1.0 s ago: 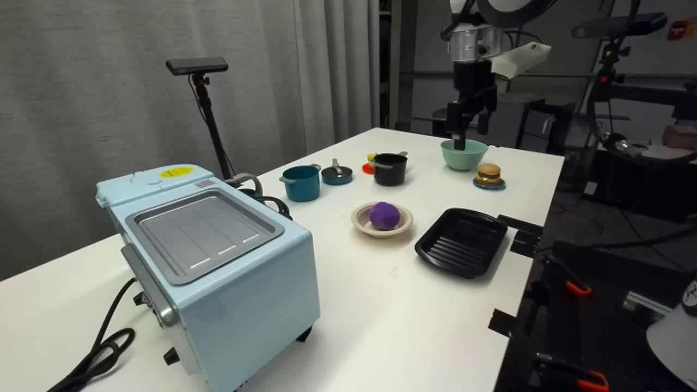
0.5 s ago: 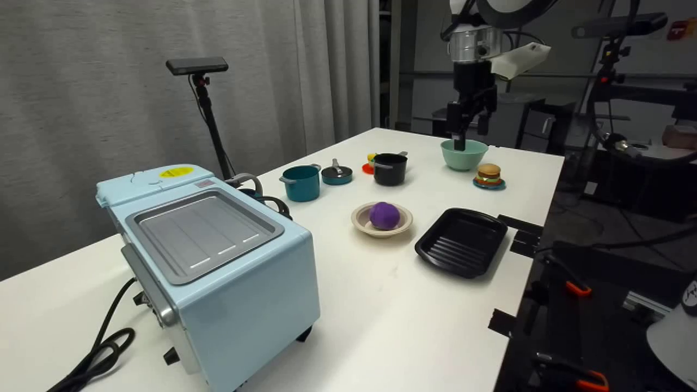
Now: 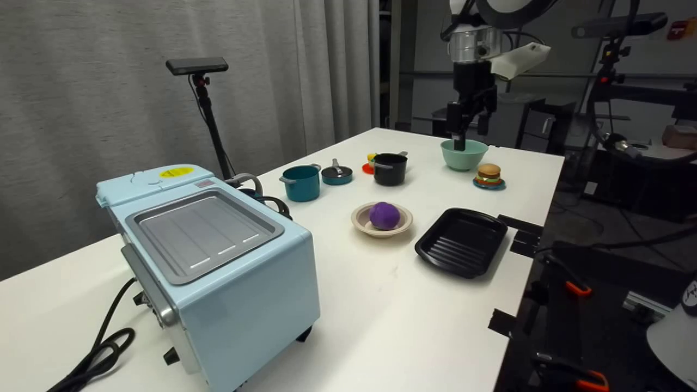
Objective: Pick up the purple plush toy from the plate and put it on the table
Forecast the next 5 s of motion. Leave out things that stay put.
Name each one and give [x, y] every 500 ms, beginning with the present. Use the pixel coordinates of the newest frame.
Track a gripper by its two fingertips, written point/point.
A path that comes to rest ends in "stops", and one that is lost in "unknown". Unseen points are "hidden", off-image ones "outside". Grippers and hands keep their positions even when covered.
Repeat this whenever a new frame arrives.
purple plush toy: [384, 216] [384, 216] [384, 216] [384, 216] [382, 215] [377, 214] [372, 213] [368, 211] [363, 188] [373, 160] [394, 168]
beige plate: [381, 220] [381, 220] [381, 220] [381, 220] [377, 217] [370, 211] [365, 207] [362, 206] [356, 209] stops
gripper: [481, 134]/[461, 149] [467, 144]/[446, 160] [428, 163]/[405, 178] [404, 193]/[380, 208] [393, 209]/[368, 224] [391, 213]/[365, 228] [386, 213]/[363, 225] [378, 218]/[370, 223] [371, 197]/[366, 199] [380, 167]/[375, 168] [403, 174]/[400, 175]

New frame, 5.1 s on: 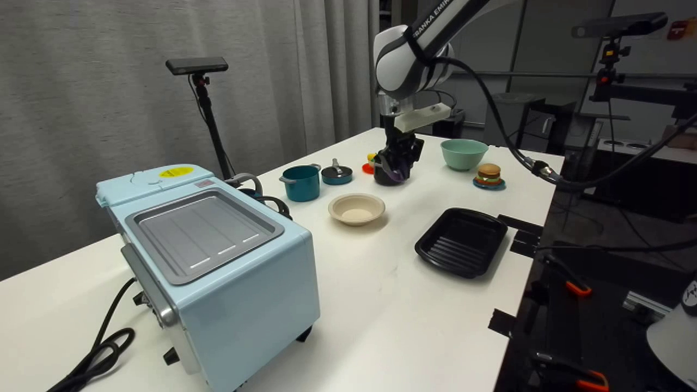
purple plush toy: [397, 170] [411, 191] [413, 193] [416, 189] [414, 187] [412, 184] stops
gripper: [407, 177]/[403, 178] [420, 200]/[416, 202] [422, 202]/[418, 204] [426, 198]/[421, 201] [434, 191]/[418, 201] [432, 170]/[410, 182] [431, 146]/[408, 157] [427, 134]/[404, 143] stops

